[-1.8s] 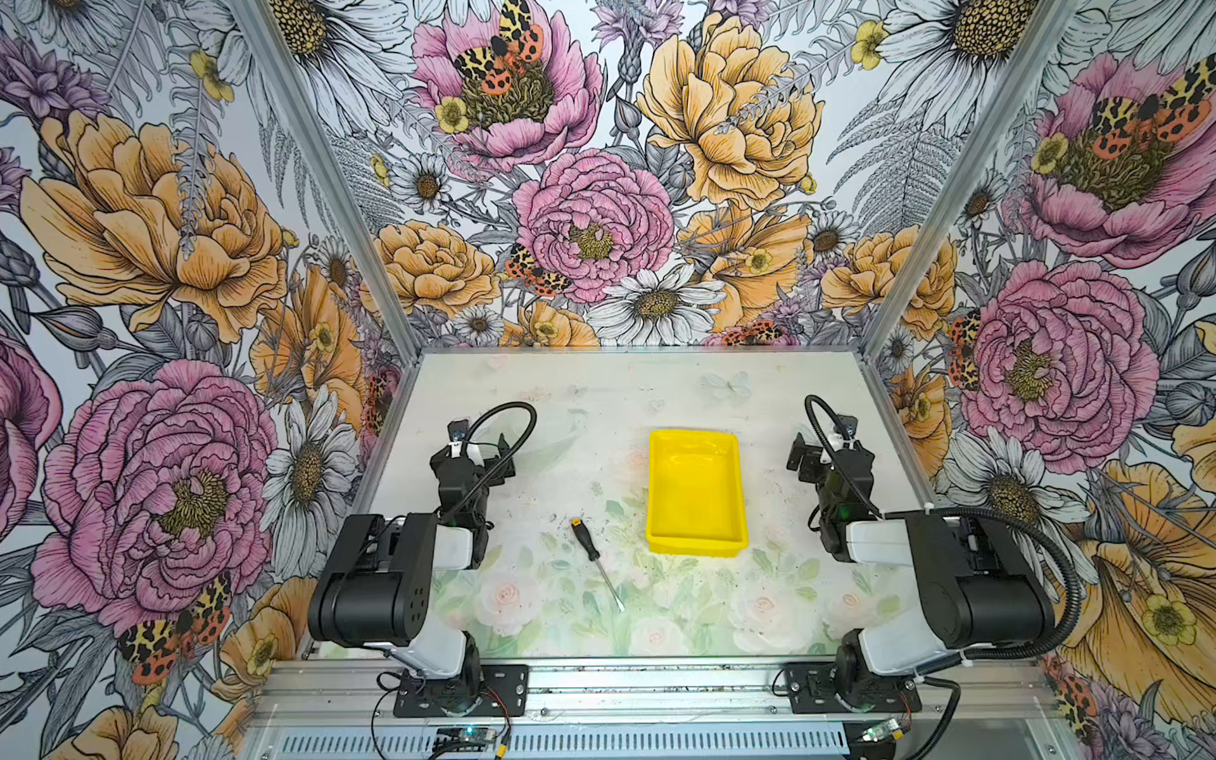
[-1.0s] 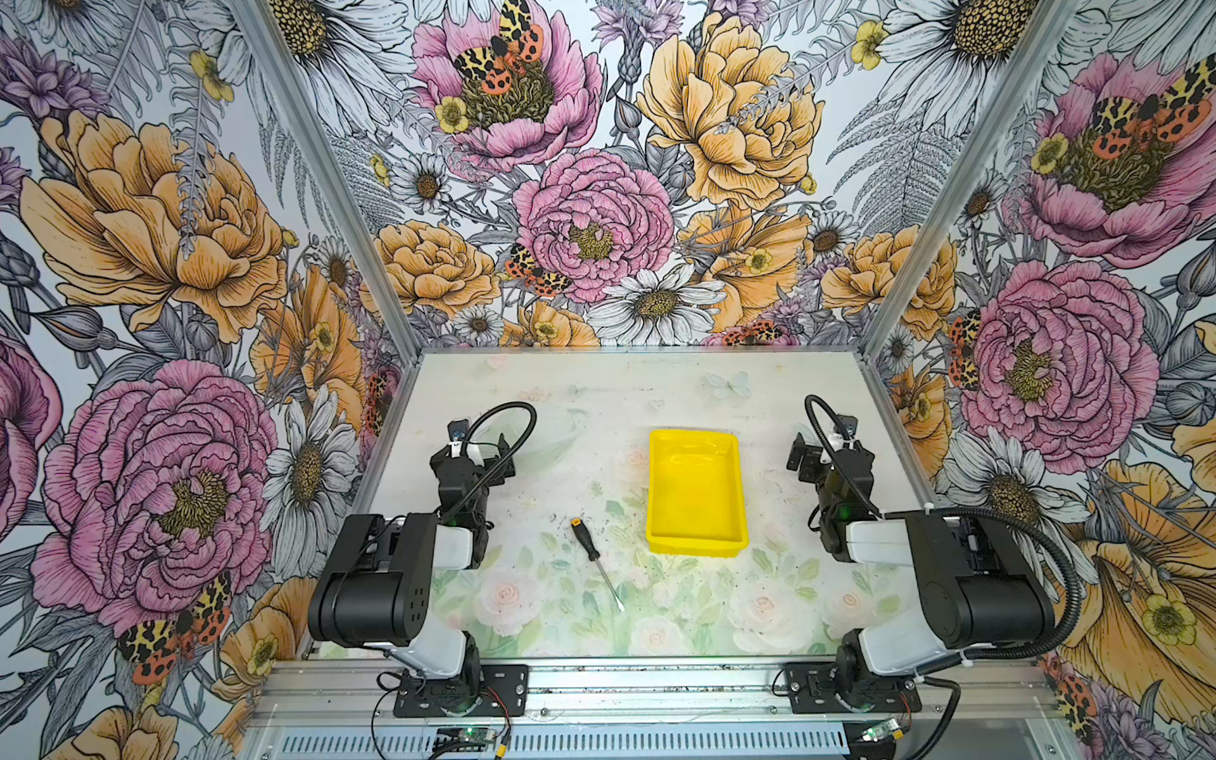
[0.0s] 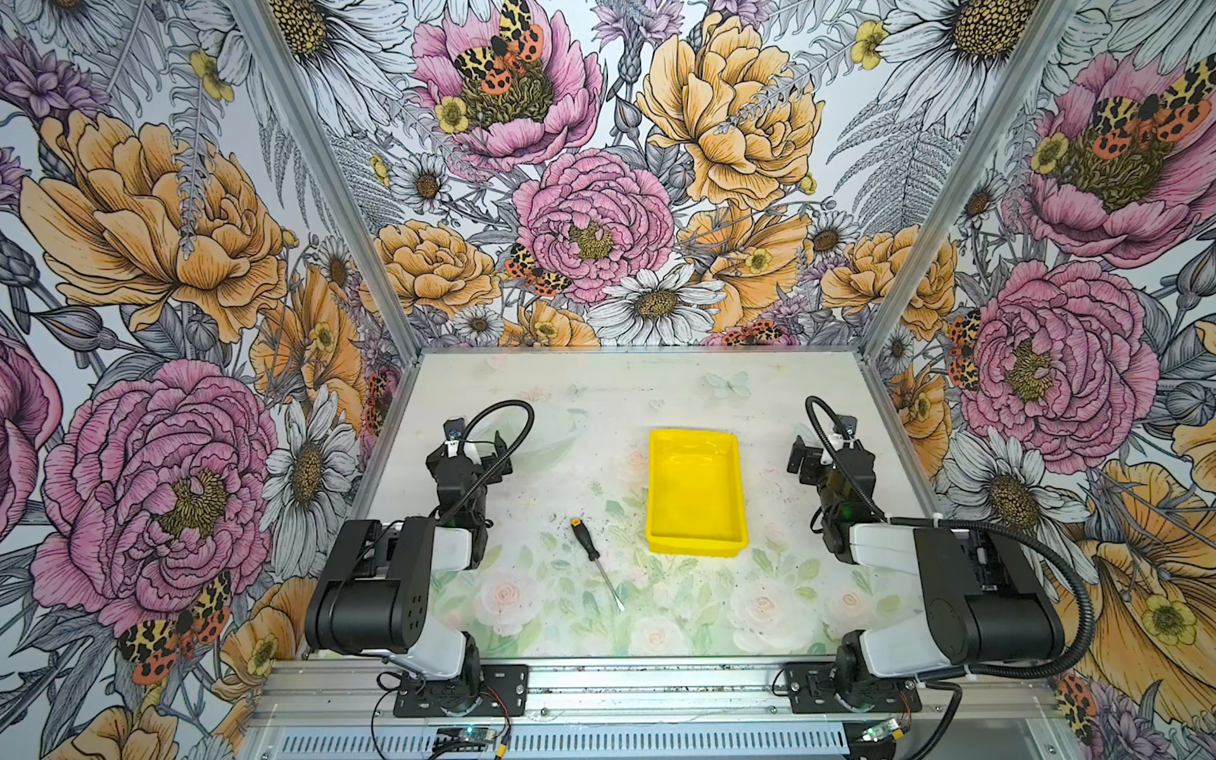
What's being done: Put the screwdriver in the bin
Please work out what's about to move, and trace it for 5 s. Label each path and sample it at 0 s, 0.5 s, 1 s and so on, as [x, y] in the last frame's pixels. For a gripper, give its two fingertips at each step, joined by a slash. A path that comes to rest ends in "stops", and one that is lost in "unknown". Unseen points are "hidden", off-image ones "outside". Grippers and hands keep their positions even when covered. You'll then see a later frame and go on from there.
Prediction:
black-handled screwdriver: [597, 560] [597, 560] [597, 560] [597, 560] [597, 560] [597, 560] [597, 561] [596, 562] [609, 529] [646, 476] [679, 467]
left gripper: [447, 441]/[500, 437] [429, 437]/[484, 427] [446, 441]/[497, 438] [493, 467]/[536, 467] [549, 509]/[580, 502] [571, 532]/[597, 522] [577, 540]/[599, 533] [581, 539]/[595, 535] [596, 507]/[610, 503] [636, 455]/[650, 452] [670, 447]/[686, 445]
right gripper: [798, 439]/[847, 441] [796, 435]/[845, 437] [754, 458]/[799, 459] [697, 496]/[742, 488] [662, 549]/[704, 527] [658, 574]/[697, 546] [662, 574]/[701, 547] [671, 558]/[710, 535] [692, 524]/[734, 508] [721, 489]/[765, 483] [741, 478]/[785, 476]

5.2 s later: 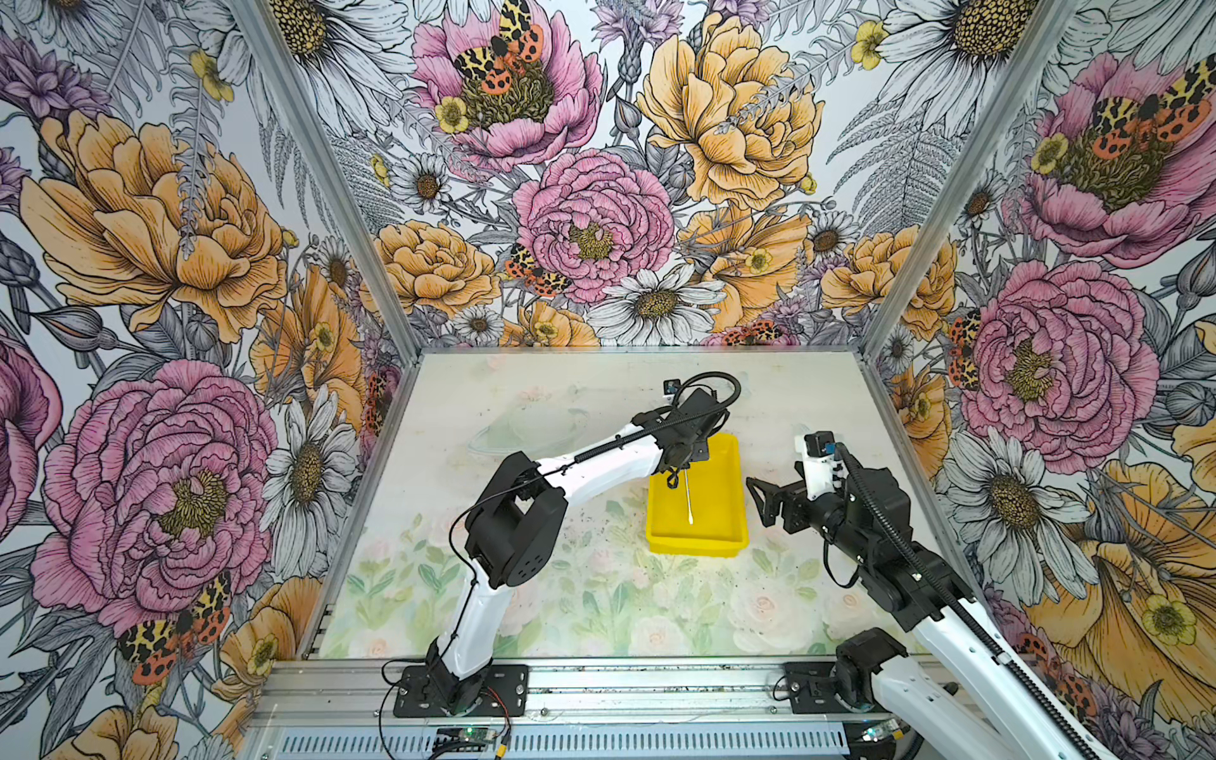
left gripper: [678, 456]/[693, 454] [680, 471]/[695, 469] [676, 477]/[692, 475] [672, 477]/[698, 473] [674, 471]/[711, 469] [633, 473]/[669, 469] [539, 478]/[581, 471] [450, 493]/[501, 485] [440, 484]/[497, 475] [446, 463]/[502, 454] [451, 445]/[505, 440]
right gripper: [747, 479]/[790, 477] [747, 479]/[790, 477] [749, 481]/[792, 479] [753, 479]/[797, 477] [757, 479]/[801, 477] [773, 472]/[818, 474] [798, 475]/[844, 481] [811, 492]/[859, 497] [799, 487]/[852, 489] [801, 469]/[854, 471] [797, 451]/[849, 454]

